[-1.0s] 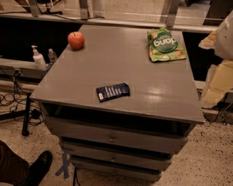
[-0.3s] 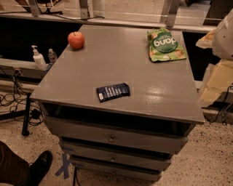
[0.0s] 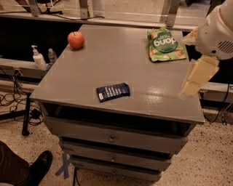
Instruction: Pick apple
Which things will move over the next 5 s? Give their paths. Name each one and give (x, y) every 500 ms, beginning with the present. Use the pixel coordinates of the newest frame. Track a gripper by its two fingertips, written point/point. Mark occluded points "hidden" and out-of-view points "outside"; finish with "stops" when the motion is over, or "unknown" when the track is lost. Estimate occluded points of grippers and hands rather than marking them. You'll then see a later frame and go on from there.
robot gripper: (183, 96)/(182, 41) (146, 85)/(156, 36) (116, 76)/(136, 34) (113, 75)/(134, 34) (106, 69)/(128, 32) (95, 59)/(117, 29) (86, 52)/(108, 28) (78, 50)/(100, 28) (70, 48)/(91, 29) (66, 47)/(86, 30) (65, 45)/(80, 33)

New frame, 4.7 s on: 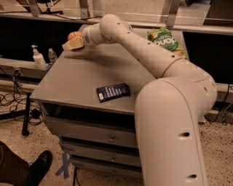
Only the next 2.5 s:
red apple: (76, 40) (76, 40) (75, 40) (77, 37) (82, 31) (85, 27)
robot gripper: (64, 47)/(84, 31) (66, 45)/(78, 33) (66, 43)/(75, 34) (68, 41)/(77, 32) (73, 36)/(82, 26) (76, 32)/(85, 21)

